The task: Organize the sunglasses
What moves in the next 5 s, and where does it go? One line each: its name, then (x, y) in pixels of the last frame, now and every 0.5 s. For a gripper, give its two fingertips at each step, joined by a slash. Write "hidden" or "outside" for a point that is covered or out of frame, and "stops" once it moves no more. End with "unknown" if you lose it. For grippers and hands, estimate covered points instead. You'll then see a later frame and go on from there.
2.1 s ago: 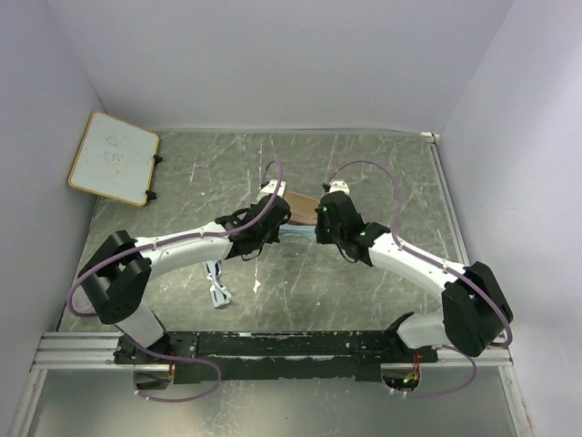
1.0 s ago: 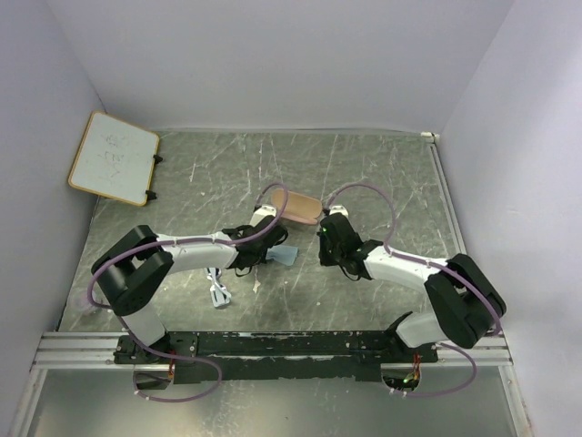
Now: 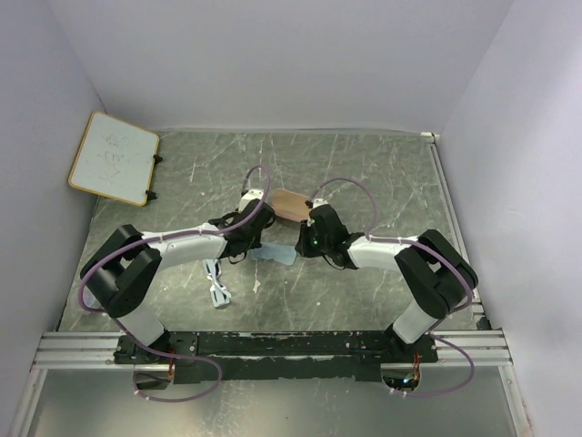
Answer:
light blue cleaning cloth: (275, 253) (275, 253) (275, 253) (275, 253) (275, 253) (276, 250) (277, 242) (280, 244) (282, 248) (286, 240) (290, 230)
robot's left gripper: (246, 236)/(254, 237) (248, 240)/(256, 241) (247, 245)/(255, 246) (248, 244)/(255, 245) (253, 244)/(253, 244) (253, 241)/(253, 241) (253, 235)/(253, 235) (255, 238)/(255, 238) (255, 243)/(255, 243) (259, 237)/(259, 237) (263, 222)/(263, 222)
robot's right gripper: (296, 248)/(298, 248) (294, 244)/(298, 244) (294, 245)/(298, 245) (294, 247)/(298, 247) (294, 246)/(295, 246) (296, 243)/(296, 243) (296, 231)/(296, 231) (298, 232)/(298, 232) (300, 239)/(300, 239) (303, 238)/(303, 238) (307, 228)/(307, 228)

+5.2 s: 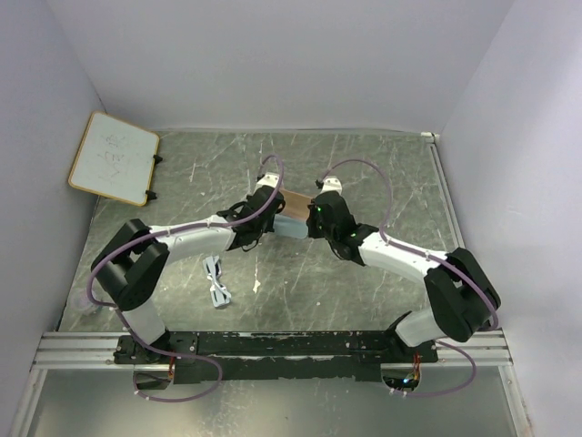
light blue cleaning cloth: (291, 227) (293, 217) (295, 212) (295, 210) (295, 209) (295, 211) (295, 214) (294, 216) (293, 219) (293, 212) (294, 205)
robot's left gripper: (265, 217)/(265, 217) (269, 208)/(269, 208) (272, 199)/(272, 199) (274, 198)/(274, 198) (274, 198)/(274, 198) (274, 201)/(274, 201) (274, 206)/(274, 206) (271, 215)/(271, 215) (272, 215)/(272, 215) (272, 211)/(272, 211) (273, 198)/(273, 198)
robot's right gripper: (308, 222)/(308, 222) (312, 215)/(312, 215) (314, 208)/(314, 208) (315, 207)/(316, 207) (314, 206)/(314, 206) (315, 206)/(315, 206) (313, 208)/(314, 208) (312, 215)/(312, 215) (312, 217)/(312, 217) (312, 211)/(312, 211) (309, 198)/(309, 198)

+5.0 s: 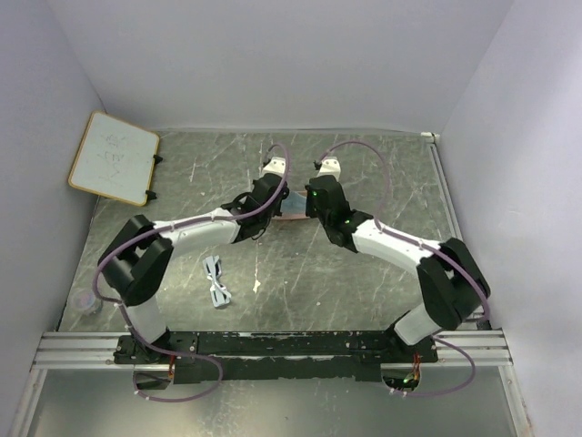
light blue cleaning cloth: (294, 205) (294, 225) (296, 249) (295, 258) (293, 259) (290, 256) (289, 254) (288, 253) stops
robot's left gripper: (273, 198)/(273, 198) (271, 216)/(271, 216) (267, 245)/(267, 245) (265, 257)/(265, 257) (265, 255)/(265, 255) (264, 246)/(264, 246) (258, 240)/(262, 240) (267, 247)/(267, 247) (271, 251)/(271, 251) (268, 254)/(268, 254) (264, 257)/(264, 257)
robot's right gripper: (309, 198)/(309, 198) (308, 213)/(308, 213) (316, 243)/(317, 243) (313, 251)/(313, 251) (312, 249)/(312, 249) (310, 241)/(312, 241) (313, 234)/(313, 234) (301, 245)/(301, 245) (297, 255)/(298, 255) stops

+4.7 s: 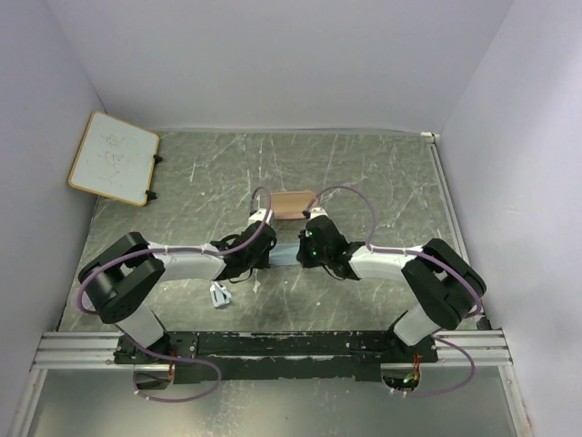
robot's right gripper: (298, 258)/(298, 258) (299, 259)/(299, 258) (300, 259)/(300, 259) (300, 256)/(302, 255) (304, 251)/(308, 250) (305, 250)/(309, 249) stops

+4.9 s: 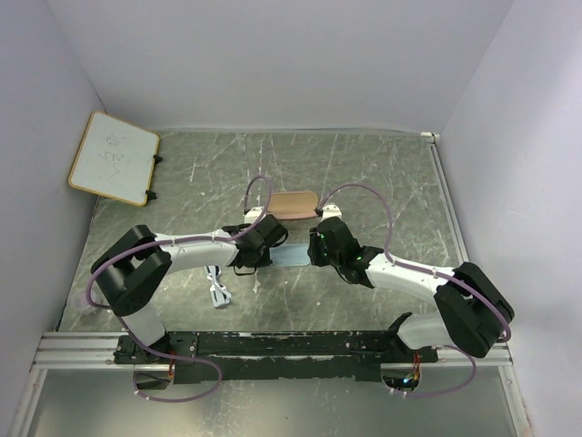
robot's left gripper: (257, 261)/(264, 261) (259, 261)/(265, 260) (261, 260)/(267, 260) (261, 260)/(267, 260) (265, 260)/(267, 260) (266, 260)/(266, 260) stops

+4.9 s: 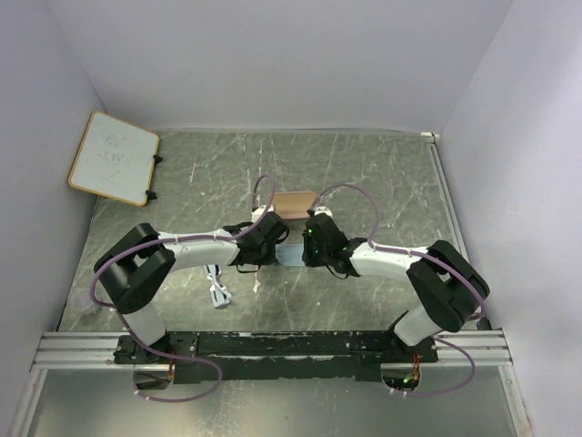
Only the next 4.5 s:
light blue cleaning cloth: (288, 255) (288, 255) (288, 253) (292, 247) (291, 229) (292, 204) stops
robot's left gripper: (270, 259)/(270, 259) (270, 259)/(270, 259) (270, 256)/(270, 256) (273, 245)/(273, 245) (273, 229)/(273, 229) (273, 204)/(273, 204) (272, 202)/(272, 202) (274, 203)/(274, 203) (272, 206)/(272, 206) (272, 210)/(272, 210)
robot's right gripper: (303, 258)/(306, 258) (305, 259)/(305, 259) (305, 250)/(305, 250) (308, 247)/(308, 247) (304, 228)/(305, 228) (308, 202)/(308, 202) stops

